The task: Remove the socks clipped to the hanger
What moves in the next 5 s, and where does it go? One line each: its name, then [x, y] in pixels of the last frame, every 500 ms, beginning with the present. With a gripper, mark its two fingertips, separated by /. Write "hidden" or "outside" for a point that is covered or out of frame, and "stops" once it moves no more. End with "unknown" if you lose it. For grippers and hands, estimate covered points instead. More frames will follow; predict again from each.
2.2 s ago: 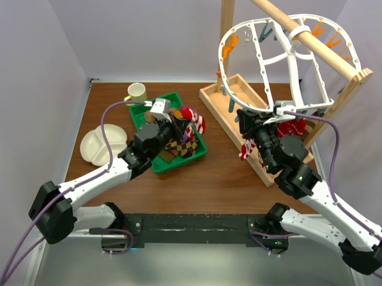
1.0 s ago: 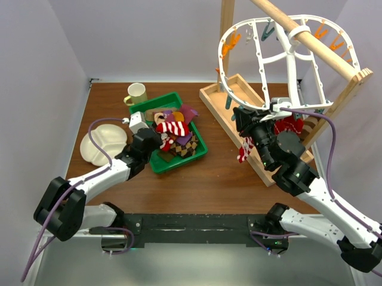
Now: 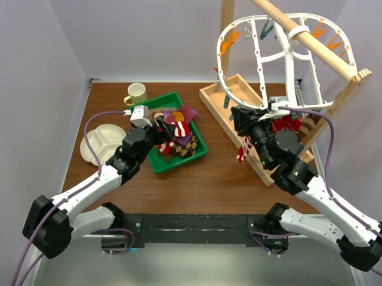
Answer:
red and white striped sock: [247, 142] [249, 139] [250, 141] [254, 139] [259, 140] [261, 140] [265, 138] [264, 133] [252, 130] [234, 127] [226, 126]
red Christmas patterned sock: [273, 136] [272, 136] [272, 138] [273, 139] [275, 139] [277, 139] [279, 140] [280, 139] [278, 139] [267, 135] [254, 139]
red Christmas patterned sock: [286, 130] [286, 130] [289, 133] [291, 134] [291, 134] [293, 135] [295, 134] [297, 132] [296, 132] [282, 134] [270, 142]
brown striped sock: [305, 128] [306, 128] [308, 129] [311, 126] [312, 125] [314, 124] [315, 122] [316, 120] [315, 122] [307, 129] [301, 132]
robot's left gripper: [159, 126]/[174, 125] [168, 124]/[184, 125] [189, 128]/[203, 133] [218, 135]/[230, 144] [240, 143]/[252, 154] [249, 145]/[265, 157] [250, 142]/[269, 152] [259, 141]/[259, 141] [242, 141]/[242, 141] [219, 134]/[219, 134] [215, 135]/[215, 135]
robot's right gripper: [234, 107]/[237, 107] [223, 112]/[241, 109] [231, 126]/[248, 124] [252, 131]/[269, 130] [274, 122]/[292, 125] [270, 121]/[289, 124] [276, 122]/[295, 125] [280, 123]/[298, 126] [276, 127]/[294, 130] [257, 122]/[276, 124] [246, 118]/[263, 119]

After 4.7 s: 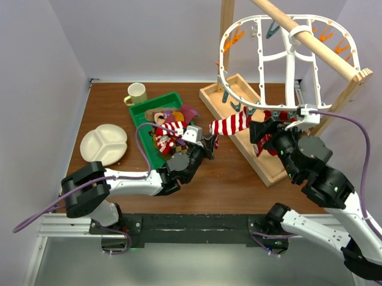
red and white striped sock: [228, 126] [225, 126] [225, 127] [225, 127] [227, 127] [225, 128] [223, 129] [223, 129] [221, 130] stops
red Christmas patterned sock: [263, 133] [254, 140] [260, 138] [257, 138] [260, 136] [260, 138] [260, 139] [257, 136] [266, 140] [251, 134] [258, 141]
red Christmas patterned sock: [277, 134] [271, 142] [277, 137] [275, 137] [277, 135] [277, 136] [276, 136] [270, 136] [282, 134] [268, 135] [277, 135]
brown striped sock: [303, 131] [300, 132] [301, 131] [301, 131] [300, 132] [299, 132] [298, 133] [296, 133] [300, 131] [294, 133] [296, 133]
robot's left gripper: [216, 133]/[216, 133] [215, 137]/[215, 137] [216, 139]/[216, 139] [216, 139]/[216, 139] [216, 139]/[216, 139] [213, 138]/[213, 138] [213, 138]/[213, 138] [212, 138]/[212, 138] [211, 140]/[211, 140] stops
robot's right gripper: [250, 120]/[268, 122] [241, 118]/[257, 119] [242, 113]/[259, 115] [241, 110]/[254, 111] [247, 109]/[249, 109] [250, 109]/[250, 109] [241, 110]/[252, 110] [243, 114]/[254, 114] [234, 113]/[247, 112] [237, 108]/[250, 109] [238, 105]/[245, 105]

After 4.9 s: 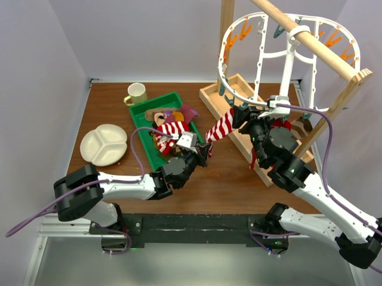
red and white striped sock: [169, 133] [169, 133] [169, 133] [169, 133] [169, 133] [167, 140] stops
red and white striped sock: [220, 128] [217, 141] [212, 149] [197, 136] [182, 122] [175, 125] [172, 124] stops
red Christmas patterned sock: [258, 141] [258, 141] [258, 141] hidden [276, 138] [273, 141] stops
red Christmas patterned sock: [276, 135] [278, 135] [281, 134] [289, 133] [295, 133] [295, 135] [296, 135] [294, 135] [295, 135] [289, 137] [288, 137]
brown striped sock: [295, 133] [297, 132] [300, 131] [305, 129] [311, 125] [313, 125] [313, 125] [313, 125] [313, 125] [311, 128] [311, 128]
robot's left gripper: [210, 142]/[210, 142] [209, 142]/[209, 142] [207, 139]/[207, 139] [198, 130]/[198, 130] [177, 106]/[177, 106] [157, 123]/[157, 123] [154, 119]/[154, 119] [143, 114]/[152, 111] [142, 114]/[154, 110] [187, 121]/[200, 121] [230, 130]/[244, 135]
robot's right gripper: [236, 105]/[248, 106] [241, 104]/[244, 104] [233, 108]/[252, 109] [239, 119]/[257, 118] [238, 122]/[257, 121] [238, 123]/[256, 121] [238, 122]/[257, 120] [238, 122]/[257, 120] [238, 122]/[257, 120] [245, 124]/[265, 122] [246, 129]/[266, 123]

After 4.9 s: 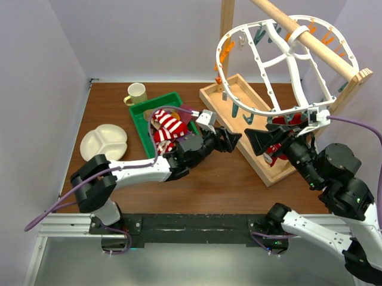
red Christmas patterned sock: [274, 142] [274, 142] [275, 142] [275, 142] [276, 141] [277, 139] [276, 138] [268, 138] [245, 129] [226, 119] [222, 117]
red Christmas patterned sock: [288, 137] [288, 137] [288, 137] [289, 138] [290, 137] [289, 136] [289, 137] [287, 136] [282, 141] [268, 141] [264, 141]
brown striped sock: [311, 128] [311, 128] [311, 128] [311, 128] [311, 128] [311, 128] [311, 128] [311, 128] [308, 129] [291, 136] [282, 147]
robot's left gripper: [227, 129]/[240, 133] [248, 138]/[260, 146] [262, 141]/[272, 154] [266, 141]/[274, 155] [268, 142]/[275, 158] [265, 137]/[277, 153] [271, 138]/[277, 144] [268, 145]/[268, 145] [248, 139]/[248, 139] [227, 124]/[227, 124] [224, 123]/[224, 123]
robot's right gripper: [246, 128]/[266, 123] [246, 127]/[264, 119] [242, 124]/[260, 116] [244, 123]/[262, 114] [243, 122]/[261, 113] [241, 123]/[259, 114] [241, 123]/[259, 114] [244, 123]/[263, 115] [240, 121]/[259, 113] [224, 117]/[243, 109] [238, 126]/[255, 118]

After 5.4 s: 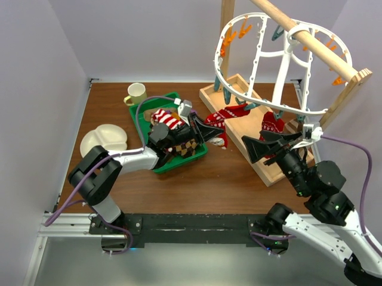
red Christmas patterned sock: [223, 120] [222, 122] [221, 123] [221, 124] [221, 124] [220, 124] [216, 129] [213, 131] [210, 128] [182, 123] [169, 124]
red Christmas patterned sock: [272, 133] [259, 139] [258, 140] [259, 140] [261, 139] [260, 139] [262, 139] [265, 138] [269, 138] [266, 137] [266, 136]
brown striped sock: [291, 142] [275, 151] [280, 146] [285, 142] [286, 142] [283, 143] [284, 143] [286, 143] [288, 144] [283, 145] [283, 144]
robot's left gripper: [223, 129]/[223, 129] [223, 132]/[223, 132] [223, 134]/[223, 134] [223, 134]/[223, 134] [223, 134]/[223, 134] [222, 134]/[222, 134] [218, 133]/[218, 133] [215, 132]/[215, 132] [213, 130]/[213, 130] [184, 115]/[184, 115] [165, 127]/[166, 127]
robot's right gripper: [243, 135]/[260, 130] [240, 121]/[257, 120] [240, 109]/[257, 111] [240, 106]/[254, 107] [243, 104]/[250, 105] [248, 105]/[251, 105] [248, 105]/[251, 106] [242, 105]/[260, 108] [246, 116]/[264, 118] [241, 125]/[259, 125] [241, 125]/[260, 123]

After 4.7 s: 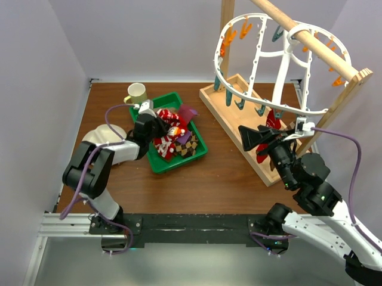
red and white striped sock: [171, 122] hidden hidden hidden hidden [162, 126] stops
red Christmas patterned sock: [267, 136] [266, 136] [267, 136] [269, 138] [269, 138] [266, 136] [263, 133] [252, 132] [240, 131] [231, 128] [223, 126]
brown striped sock: [283, 145] [282, 144] [283, 144] [285, 146] [284, 146] [282, 145] [282, 146] [281, 146] [277, 146] [273, 146] [269, 145]
robot's left gripper: [170, 125]/[170, 125] [158, 127]/[163, 125] [144, 128]/[158, 124] [170, 131]/[184, 132] [232, 137]/[246, 144] [259, 141]/[273, 152] [262, 138]/[272, 145] [252, 140]/[252, 140] [213, 118]/[213, 118] [209, 113]/[209, 113] [219, 129]/[219, 129]
robot's right gripper: [240, 125]/[258, 125] [241, 125]/[260, 123] [240, 126]/[258, 123] [247, 126]/[265, 123] [260, 122]/[276, 118] [259, 120]/[276, 116] [260, 121]/[277, 116] [261, 121]/[279, 117] [235, 112]/[255, 108] [228, 111]/[248, 107] [233, 113]/[253, 113]

